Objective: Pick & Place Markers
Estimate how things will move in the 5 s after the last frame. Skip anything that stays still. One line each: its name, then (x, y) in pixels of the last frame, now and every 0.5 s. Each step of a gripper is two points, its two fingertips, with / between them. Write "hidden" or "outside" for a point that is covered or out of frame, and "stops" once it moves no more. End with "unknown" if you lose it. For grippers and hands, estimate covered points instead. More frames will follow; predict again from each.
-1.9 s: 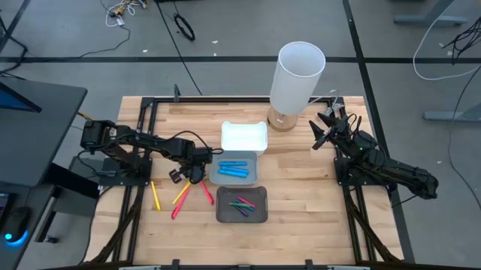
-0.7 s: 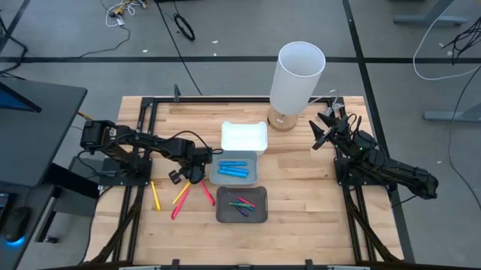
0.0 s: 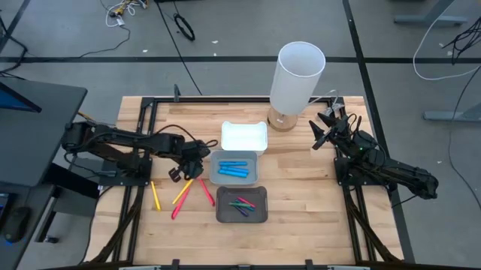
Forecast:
red marker: hidden hidden (184, 164) (186, 160) (188, 157) (194, 154) (210, 155) (224, 158) (231, 161) (235, 163) (235, 164)
robot's left gripper: (202, 168)/(199, 170) (202, 163)/(200, 166) (195, 160)/(194, 163) (192, 153)/(191, 156) (189, 151)/(189, 155) (206, 151)/(206, 155) (224, 151)/(225, 155) (235, 156)/(235, 159) (242, 160)/(242, 163) (247, 161)/(247, 165) (243, 165)/(243, 168)

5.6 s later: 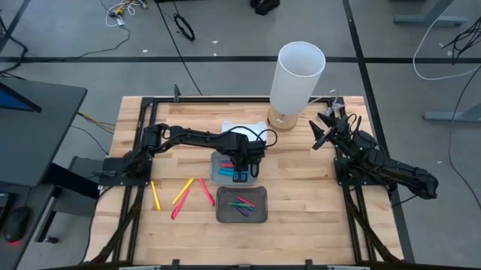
robot's left gripper: (244, 164)/(244, 167) (244, 164)/(245, 171) (244, 162)/(245, 172) (244, 162)/(245, 172) (240, 157)/(243, 168) (218, 154)/(223, 164) (206, 158)/(212, 167) (195, 163)/(203, 172) (179, 175)/(188, 183) (169, 185)/(178, 192) (171, 187)/(180, 195)

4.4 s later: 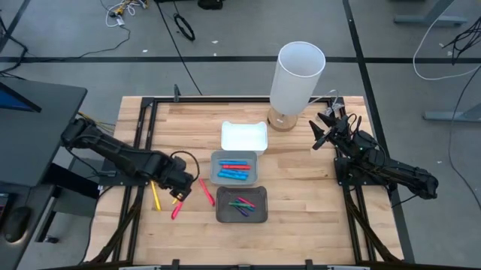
robot's left gripper: (169, 183)/(179, 190) (170, 187)/(179, 195) (173, 192)/(182, 199) (172, 192)/(181, 199) (175, 193)/(184, 200) (176, 194)/(184, 201) (178, 197)/(185, 205) (177, 196)/(185, 204) (174, 189)/(182, 196) (178, 188)/(186, 194) (180, 191)/(187, 196)

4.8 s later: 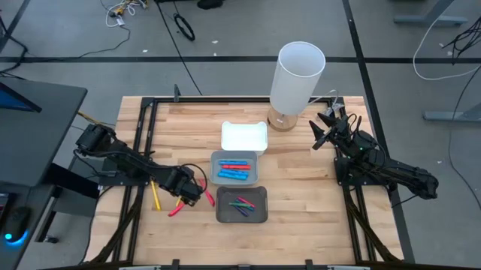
yellow marker: (183, 192) (184, 193) (184, 192) (185, 189) (186, 187) hidden (201, 180) (214, 170) (223, 158) (231, 146) (239, 134)
robot's left gripper: (178, 190)/(187, 196) (182, 194)/(185, 196) (184, 195)/(185, 196) (183, 190)/(184, 191) (185, 188)/(186, 189) (191, 188)/(191, 190) (194, 183)/(194, 184) (207, 171)/(208, 173) (226, 153)/(226, 154) (235, 137)/(235, 139) (237, 132)/(237, 133)

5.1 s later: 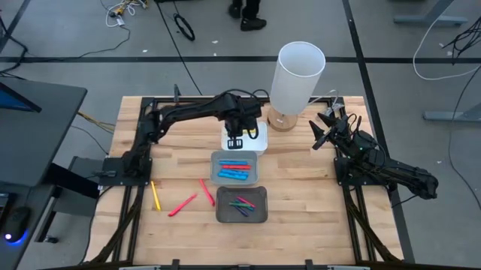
robot's left gripper: (237, 133)/(237, 134) (238, 138)/(238, 139) (238, 141)/(238, 142) (237, 140)/(237, 143) (239, 136)/(239, 145) (240, 130)/(241, 142) (236, 127)/(239, 139) (235, 126)/(239, 138) (231, 136)/(237, 148) (206, 155)/(214, 166) (192, 171)/(200, 182)

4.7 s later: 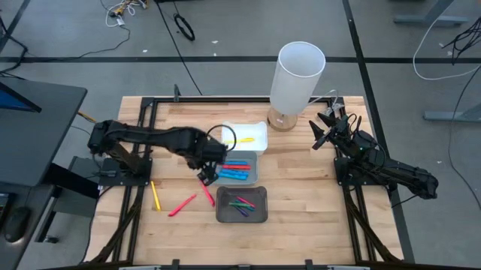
robot's left gripper: (199, 162)/(207, 174) (186, 176)/(195, 187) (179, 186)/(187, 198) (182, 188)/(190, 199) (183, 190)/(191, 201) (182, 195)/(190, 206) (186, 197)/(193, 208) (187, 199)/(193, 209) (189, 202)/(193, 207) (190, 204)/(192, 206) (190, 202)/(191, 203)

